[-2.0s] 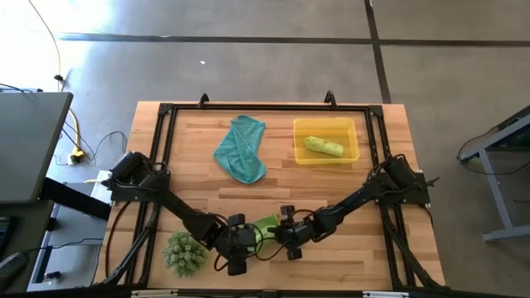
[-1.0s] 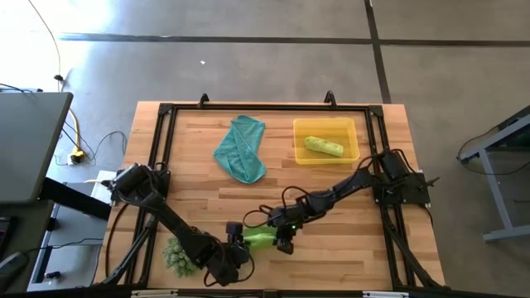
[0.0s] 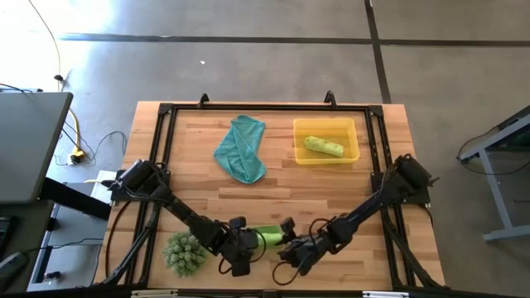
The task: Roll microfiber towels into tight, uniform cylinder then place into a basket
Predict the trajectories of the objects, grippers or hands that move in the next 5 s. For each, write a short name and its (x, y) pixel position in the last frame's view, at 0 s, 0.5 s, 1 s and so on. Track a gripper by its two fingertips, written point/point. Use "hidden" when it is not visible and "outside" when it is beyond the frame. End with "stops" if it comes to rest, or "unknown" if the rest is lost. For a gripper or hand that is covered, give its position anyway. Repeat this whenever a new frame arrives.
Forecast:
robot's left gripper: (251, 241)/(252, 251) (253, 242)/(254, 252) (254, 243)/(255, 253) (255, 245)/(256, 255) (265, 237)/(263, 248) (259, 234)/(259, 244) (259, 235)/(259, 245) (259, 235)/(260, 245) (259, 235)/(260, 245) (254, 240)/(254, 251) (248, 243)/(248, 254)
robot's right gripper: (277, 252)/(274, 244) (274, 243)/(272, 236) (277, 242)/(275, 230) (277, 235)/(277, 230) (279, 238)/(279, 237) (278, 240)/(277, 236) (276, 243)/(273, 235) (270, 248)/(267, 240) (267, 238)/(265, 230) (270, 236)/(269, 233) (271, 230)/(271, 229)

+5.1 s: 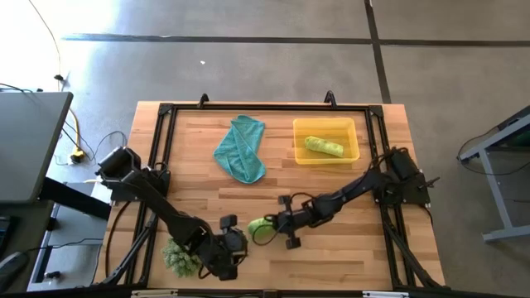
green microfiber towel: (262, 228) (277, 188) (298, 156) (311, 153) (317, 154) stops
teal microfiber towel: (241, 150) (241, 150) (241, 150) (241, 150) (241, 150) (241, 150) (246, 157) (255, 170) (263, 183) (263, 197) (263, 211)
robot's left gripper: (248, 242)/(248, 254) (243, 230)/(244, 239) (246, 218)/(247, 227) (250, 206)/(252, 215) (254, 194)/(255, 203) (252, 170)/(253, 177) (248, 157)/(250, 164) (258, 169)/(260, 175) (265, 197)/(266, 204) (262, 220)/(262, 227) (267, 225)/(267, 233)
robot's right gripper: (274, 225)/(274, 225) (289, 187)/(289, 186) (317, 147)/(317, 147) (320, 154)/(320, 154) (323, 157)/(323, 157) (317, 156)/(321, 147) (307, 177)/(307, 168) (303, 180)/(304, 170) stops

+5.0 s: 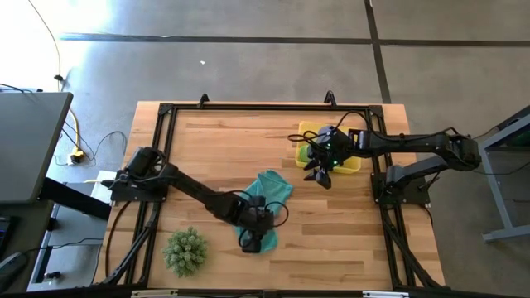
teal microfiber towel: (263, 211) (263, 210) (263, 210) (263, 206) (263, 193) stops
robot's left gripper: (267, 225)/(267, 233) (258, 223)/(257, 231) (258, 215)/(256, 225) (248, 199)/(246, 207) (253, 184)/(249, 190) (252, 186)/(249, 192) (249, 190)/(248, 196) (239, 203)/(240, 210) (239, 210)/(240, 217) (242, 206)/(243, 214) (255, 228)/(252, 238)
robot's right gripper: (303, 179)/(303, 170) (292, 171)/(291, 162) (290, 172)/(290, 162) (281, 182)/(282, 172) (278, 173)/(279, 163) (281, 165)/(280, 155) (276, 166)/(274, 155) (275, 167)/(273, 161) (276, 166)/(276, 166) (281, 168)/(281, 168) (282, 178)/(282, 177)

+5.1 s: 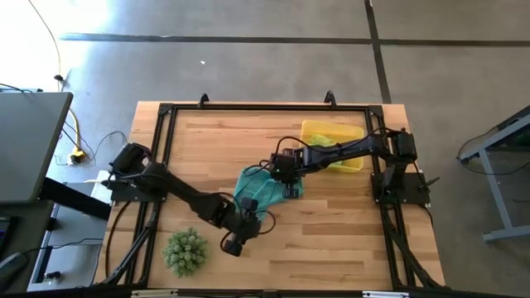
teal microfiber towel: (264, 191) (264, 191) (264, 193) (268, 196) (266, 201) (266, 201) (265, 201) (266, 199) (268, 185) (263, 159) (266, 156)
robot's left gripper: (256, 227)/(253, 237) (255, 217)/(253, 226) (253, 222)/(253, 222) (249, 217)/(249, 217) (243, 211)/(243, 211) (243, 211)/(243, 211) (244, 209)/(244, 209) (245, 203)/(245, 204) (240, 176)/(240, 176) (229, 147)/(229, 147) (230, 138)/(230, 138)
robot's right gripper: (281, 178)/(281, 177) (281, 177)/(281, 177) (285, 176)/(285, 176) (287, 176)/(287, 176) (285, 205)/(285, 203) (290, 204)/(288, 198) (285, 200)/(285, 198) (293, 191)/(293, 191) (302, 169)/(302, 169) (309, 140)/(309, 140) (303, 135)/(303, 135)

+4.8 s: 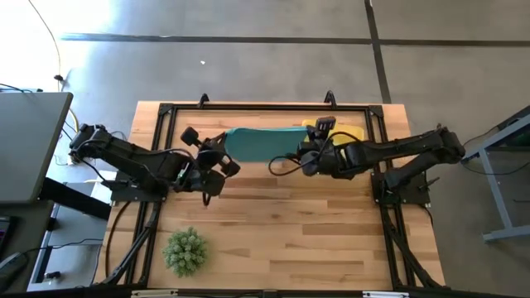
teal microfiber towel: (265, 144) (267, 173) (266, 202) (266, 208) (267, 205) (267, 202) (267, 202) (266, 200) (264, 196) stops
robot's left gripper: (227, 133)/(227, 133) (243, 175)/(243, 175) (241, 223)/(241, 223) (238, 228)/(238, 228) (237, 207)/(237, 207) (233, 195)/(233, 195) (233, 200)/(233, 200) (231, 192)/(231, 192) (229, 188)/(229, 188) (228, 184)/(228, 184) (228, 184)/(228, 184)
robot's right gripper: (307, 127)/(307, 127) (298, 181)/(298, 181) (303, 227)/(303, 227) (296, 237)/(296, 237) (299, 213)/(299, 213) (297, 194)/(297, 194) (297, 198)/(297, 198) (294, 189)/(294, 189) (292, 184)/(292, 184) (289, 179)/(289, 179) (288, 176)/(288, 176)

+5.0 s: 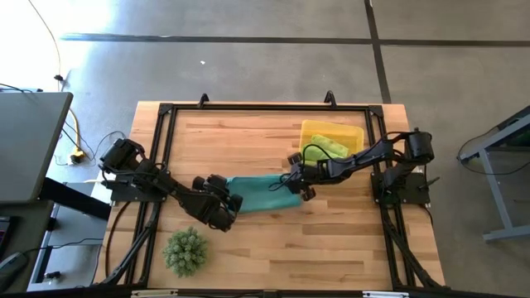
teal microfiber towel: (263, 193) (263, 193) (262, 192) (265, 196) (268, 201) (270, 204) (270, 204) (273, 201) stops
robot's left gripper: (228, 184)/(228, 184) (227, 183)/(227, 183) (223, 183)/(226, 185) (223, 185)/(228, 191) (234, 209)/(238, 214) (247, 213)/(248, 220) (247, 210)/(246, 218) (245, 211)/(246, 219) (248, 214)/(248, 221) (245, 214)/(245, 222) (250, 216)/(249, 224)
robot's right gripper: (288, 176)/(288, 176) (286, 177)/(285, 169) (285, 191)/(285, 184) (289, 203)/(290, 196) (290, 190)/(291, 183) (287, 192)/(289, 185) (296, 199)/(300, 193) (301, 188)/(305, 181) (292, 180)/(295, 173) (276, 190)/(279, 184) (278, 207)/(281, 202)

